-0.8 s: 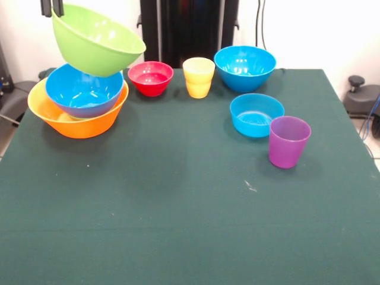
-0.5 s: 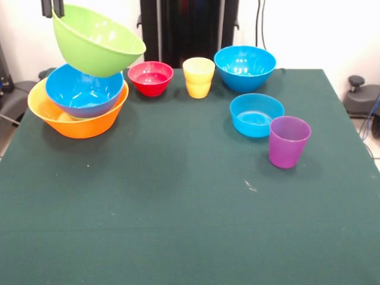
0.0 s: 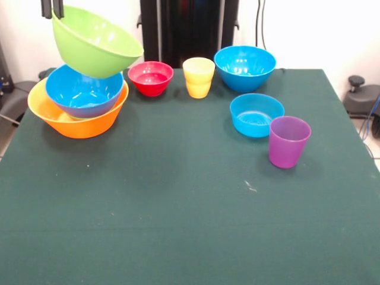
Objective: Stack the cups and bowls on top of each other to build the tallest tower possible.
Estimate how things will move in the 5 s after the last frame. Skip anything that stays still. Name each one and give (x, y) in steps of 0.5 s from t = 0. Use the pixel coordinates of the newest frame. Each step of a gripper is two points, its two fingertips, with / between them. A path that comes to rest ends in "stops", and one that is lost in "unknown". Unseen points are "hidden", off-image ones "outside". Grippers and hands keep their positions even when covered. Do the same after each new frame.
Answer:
green bowl: (97, 42) (100, 46) (102, 49) (104, 50) (105, 51) (106, 53) (105, 55) (99, 116) (95, 159) stops
robot gripper: (48, 18)/(59, 17) (52, 23)/(63, 22) (56, 26)/(67, 26) (57, 28)/(69, 28) (58, 29)/(69, 29) (58, 30)/(69, 30) (57, 31)/(71, 31) (50, 31)/(76, 31) (45, 30)/(80, 31) (53, 37)/(88, 37) (76, 53)/(111, 53)

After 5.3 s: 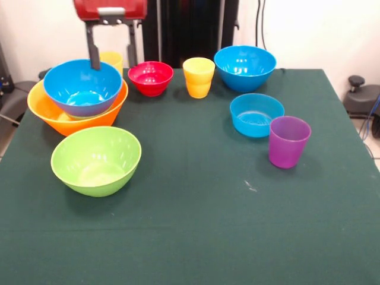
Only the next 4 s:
robot gripper: (96, 69)/(133, 68) (116, 88)/(153, 84) (113, 99)/(148, 96) (104, 104)/(139, 102) (104, 105)/(139, 103) (108, 102)/(142, 101) (112, 99)/(145, 99) (114, 108)/(149, 108) (113, 117)/(150, 116)

